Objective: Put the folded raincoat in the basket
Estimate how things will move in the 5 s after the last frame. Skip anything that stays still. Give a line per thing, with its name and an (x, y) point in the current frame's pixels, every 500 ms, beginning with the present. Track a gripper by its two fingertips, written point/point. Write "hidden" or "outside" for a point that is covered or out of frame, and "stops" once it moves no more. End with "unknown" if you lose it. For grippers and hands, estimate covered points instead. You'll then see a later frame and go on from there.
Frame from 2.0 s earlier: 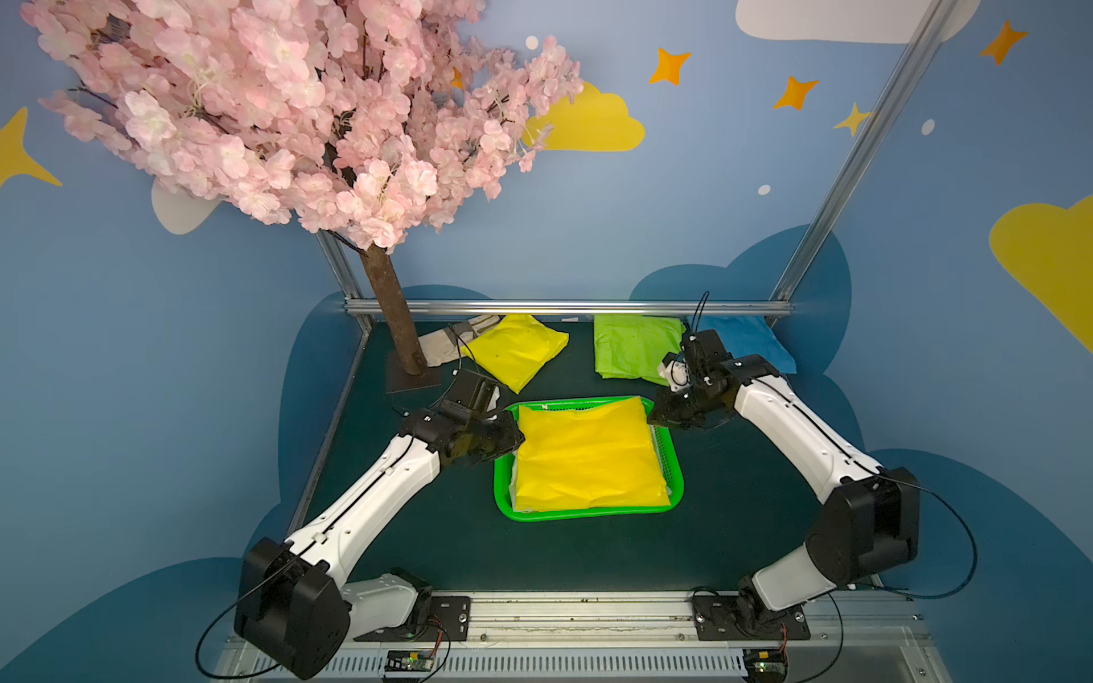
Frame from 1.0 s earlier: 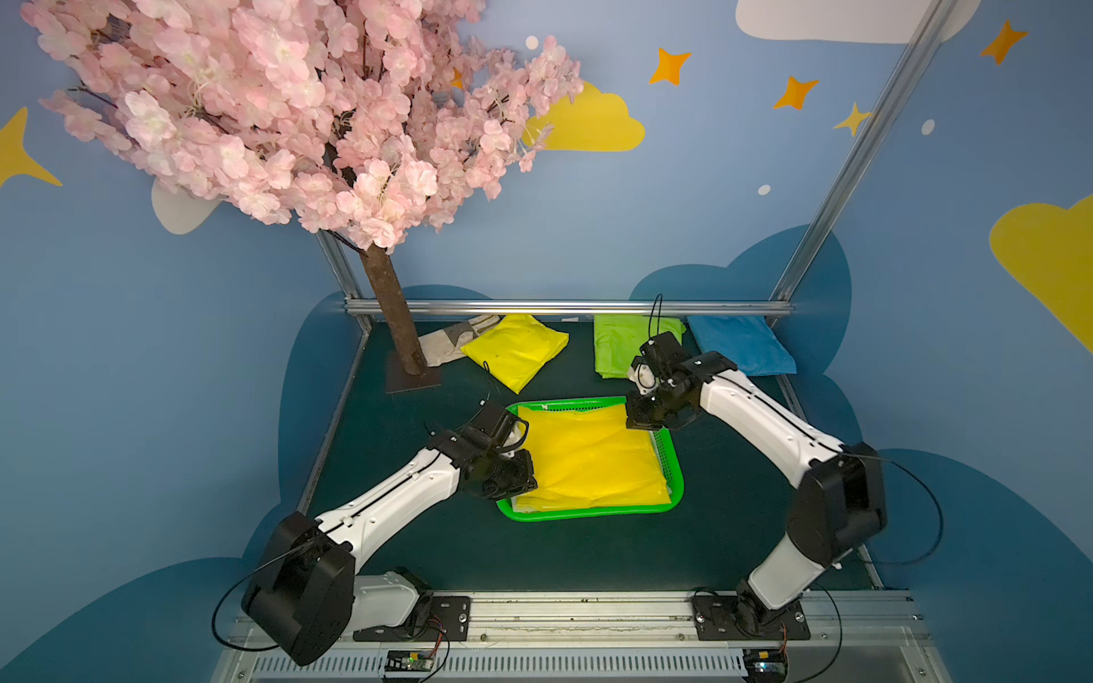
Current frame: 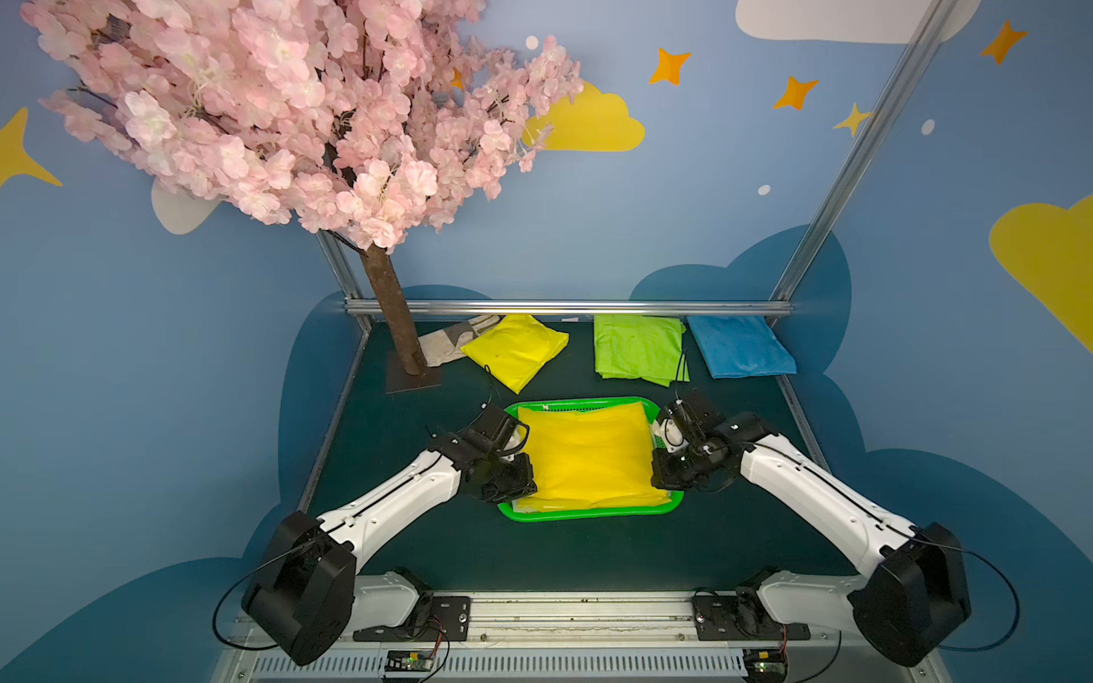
small bright-yellow folded raincoat: (516, 350) (516, 350) (516, 350) (516, 350) (516, 350) (517, 350) (516, 355) (506, 372) stops
robot's left gripper: (532, 490)/(536, 489) (522, 468)/(542, 461) (499, 447)/(518, 438) (474, 435)/(492, 421) (473, 389)/(486, 375) (489, 376)/(497, 366) (499, 367)/(499, 367) (481, 403)/(482, 402) (473, 410)/(481, 400) stops
robot's right gripper: (652, 482)/(652, 482) (647, 464)/(666, 465) (661, 443)/(685, 446) (635, 448)/(660, 445) (643, 413)/(667, 416) (641, 403)/(663, 408) (640, 404)/(661, 409) (621, 375)/(640, 380) (565, 371)/(581, 374) (555, 368)/(569, 373) (545, 375)/(550, 378)

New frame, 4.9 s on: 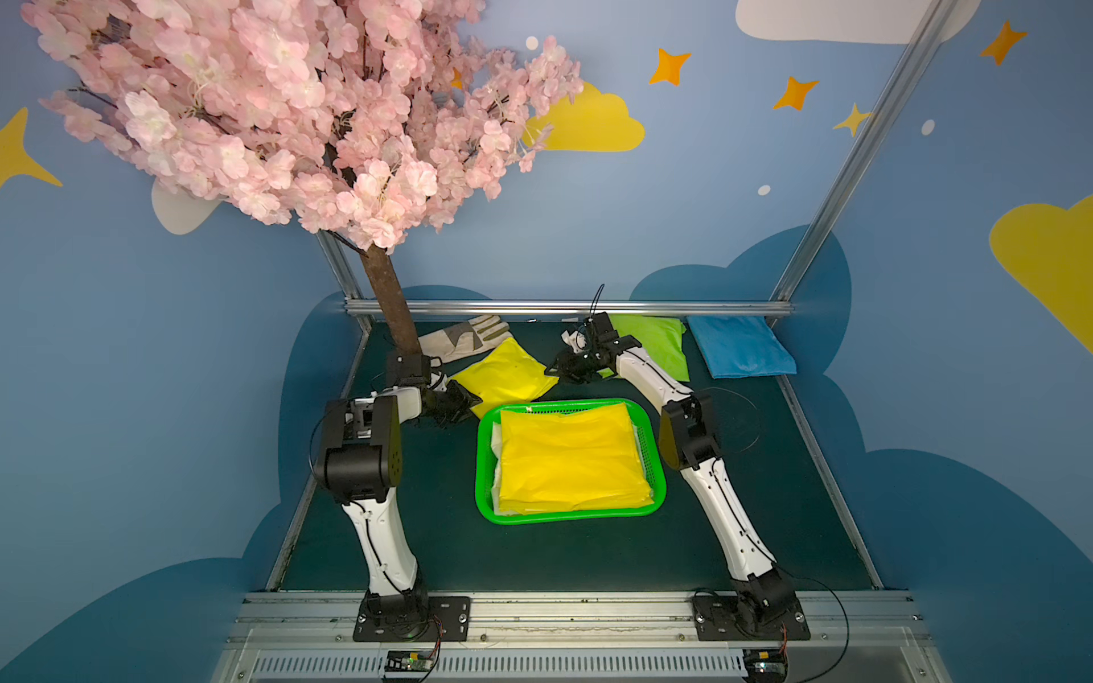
small bright-yellow folded raincoat: (504, 376) (501, 376) (510, 376) (533, 383) (555, 399) (570, 454) stops
robot's left gripper: (473, 410)/(480, 400) (476, 404)/(477, 402) (475, 393)/(476, 393) (476, 366)/(477, 366) (520, 408)/(521, 407) (534, 463)/(534, 463) (524, 467)/(534, 460) (505, 453)/(521, 444) (547, 459)/(548, 459) (528, 483)/(540, 479) (516, 432)/(535, 424)
robot's right gripper: (546, 372)/(554, 376) (545, 376)/(545, 376) (545, 360)/(545, 360) (557, 344)/(557, 344) (607, 431)/(607, 431) (626, 483)/(626, 483) (624, 484)/(624, 484) (628, 485)/(644, 490) (618, 478)/(619, 478) (622, 489)/(632, 491) (641, 380)/(655, 387)

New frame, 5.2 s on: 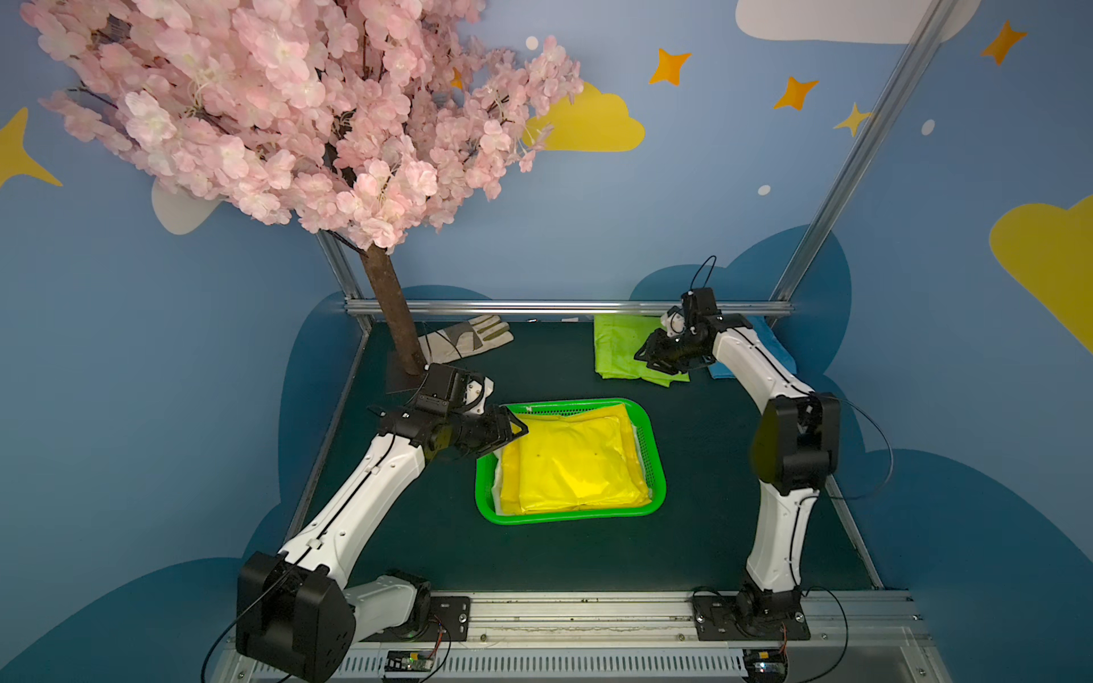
lime-green folded raincoat: (640, 348) (637, 349) (619, 357) (598, 369) (588, 371) (566, 379) (558, 381) (555, 381) (552, 380) (554, 359) (565, 385)
robot's left gripper: (509, 438)/(527, 429) (495, 446)/(513, 435) (480, 417)/(495, 402) (474, 403)/(488, 389) (470, 416)/(483, 400) (460, 406)/(470, 390) (499, 403)/(509, 390) (514, 396)/(522, 386) (517, 392)/(517, 392) (515, 354)/(515, 354) (518, 361)/(518, 361)
robot's right gripper: (637, 357)/(649, 365) (632, 350)/(641, 357) (597, 372)/(600, 374) (589, 379)/(598, 384) (601, 361)/(606, 367) (549, 381)/(557, 386) (593, 358)/(607, 369) (604, 384)/(614, 394) (583, 386)/(583, 386) (586, 350)/(586, 351) (601, 360)/(601, 360)

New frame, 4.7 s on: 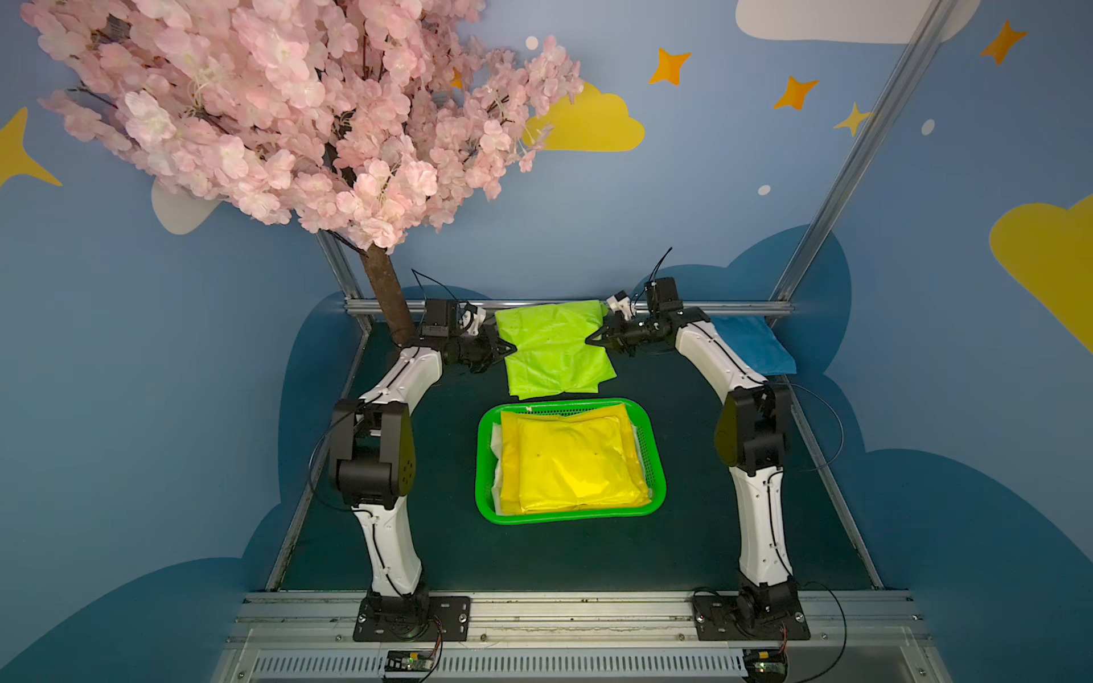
lime-green folded raincoat: (555, 350) (570, 403) (576, 463) (578, 461) (584, 459) (590, 458) (591, 458) (595, 458) (583, 454) (573, 450) (569, 447)
robot's left gripper: (514, 348)/(514, 348) (524, 395)/(524, 395) (529, 457)/(530, 456) (528, 454)/(534, 449) (534, 454)/(541, 446) (539, 450)/(548, 441) (533, 456)/(543, 447) (527, 437)/(539, 429) (535, 397)/(548, 389) (531, 401)/(543, 392) (536, 415)/(544, 409)
robot's right gripper: (588, 341)/(589, 341) (607, 392)/(608, 393) (614, 455)/(615, 456) (617, 454)/(618, 454) (619, 450)/(620, 451) (623, 450)/(624, 451) (625, 446)/(626, 447) (627, 446)/(628, 447) (614, 440)/(615, 440) (601, 425)/(602, 425) (593, 424)/(594, 423)

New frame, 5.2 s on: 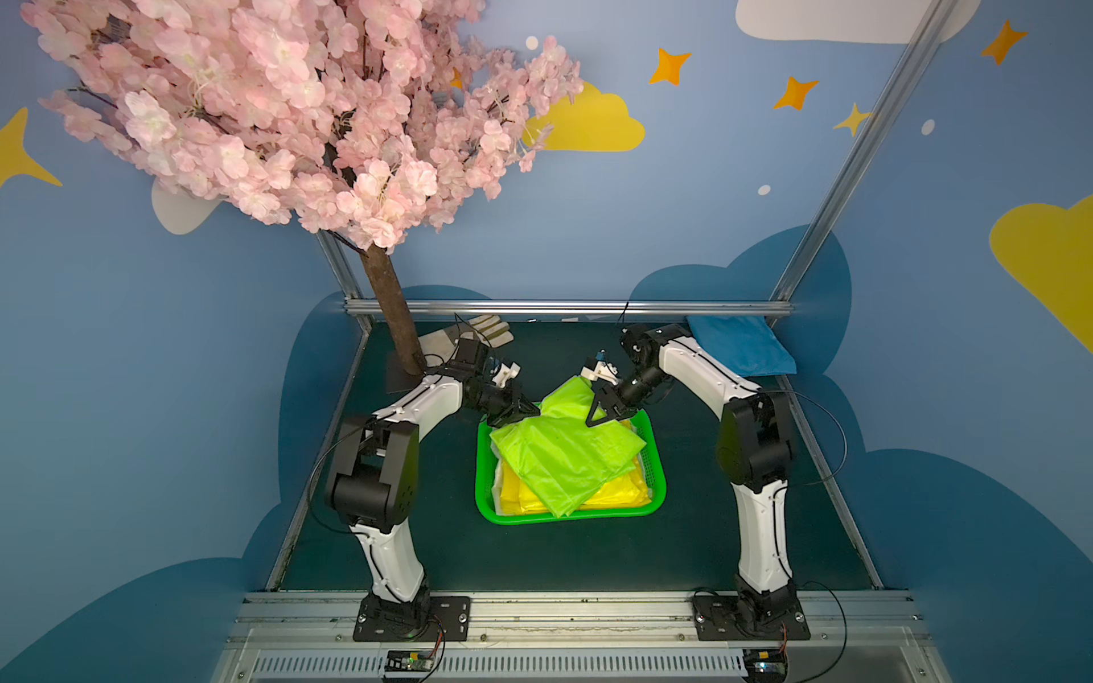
lime-green folded raincoat: (569, 447) (558, 449) (550, 453) (546, 456) (551, 455) (563, 453) (567, 458) stops
robot's left gripper: (539, 412)/(539, 412) (527, 416)/(527, 416) (514, 427)/(514, 427) (514, 432)/(514, 432) (514, 433)/(515, 433) (529, 445)/(530, 444) (523, 461)/(534, 453) (507, 466)/(517, 462) (527, 455)/(535, 451) (535, 478)/(543, 475) (538, 453)/(550, 448)
robot's right gripper: (588, 425)/(597, 424) (624, 404)/(646, 409) (594, 461)/(609, 469) (590, 466)/(602, 474) (592, 468)/(595, 470) (604, 434)/(608, 437) (599, 439)/(604, 443) (606, 435)/(609, 438) (609, 436)/(611, 437) (614, 435)/(616, 437) (636, 413)/(643, 418)

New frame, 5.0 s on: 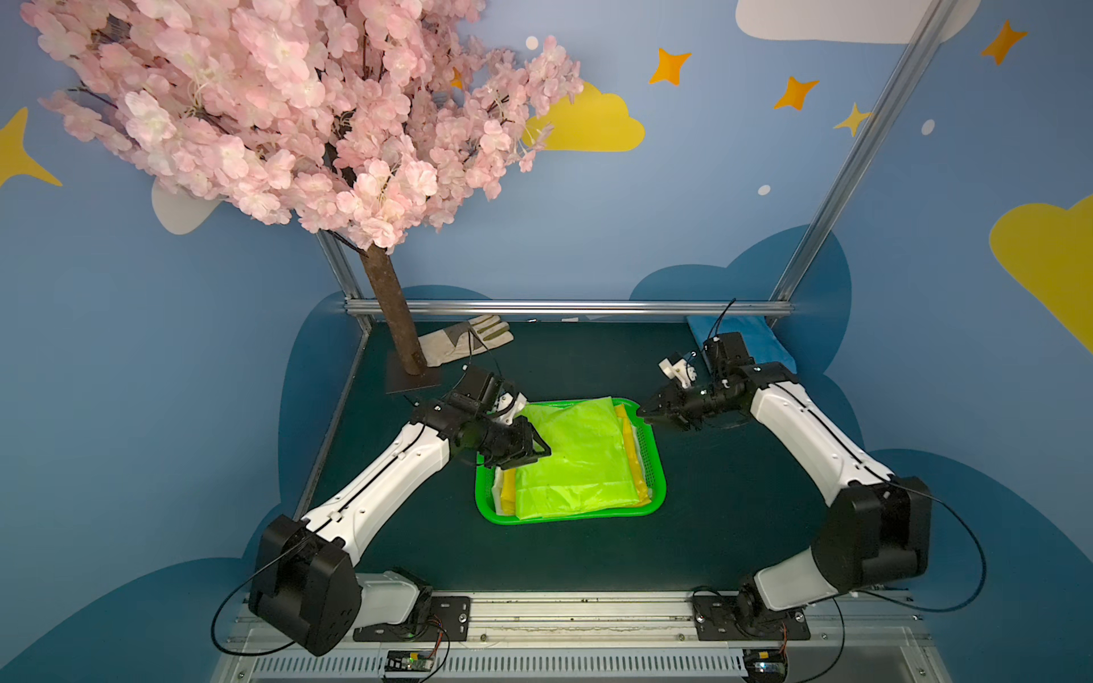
green plastic basket: (570, 461) (570, 461) (570, 461) (570, 461) (570, 461) (570, 461) (570, 461) (567, 463) (548, 475) stops
large golden-yellow folded raincoat: (574, 459) (574, 459) (574, 459) (574, 459) (574, 459) (574, 459) (574, 459) (571, 461) (553, 473) stops
lime-green folded raincoat: (574, 459) (572, 459) (572, 459) (572, 459) (572, 459) (572, 459) (572, 459) (570, 461) (553, 473) stops
blue folded raincoat: (741, 347) (741, 347) (741, 347) (741, 347) (741, 347) (741, 347) (736, 349) (703, 367) (700, 367) (694, 366) (687, 364)
robot's left gripper: (537, 458)/(549, 453) (536, 436)/(545, 431) (504, 414)/(523, 403) (501, 447)/(520, 436) (499, 447)/(518, 437) (500, 448)/(517, 439) (498, 452)/(516, 443) (497, 455)/(515, 445) (505, 408)/(524, 398) (520, 404)/(537, 393) (526, 400)/(543, 389)
robot's right gripper: (636, 415)/(644, 420) (612, 487)/(619, 491) (649, 403)/(668, 412) (688, 357)/(715, 361) (705, 377)/(731, 375) (711, 377)/(718, 376) (714, 379)/(714, 379) (649, 403)/(649, 403) (674, 369)/(696, 375) (731, 370)/(749, 384) (727, 378)/(734, 386)

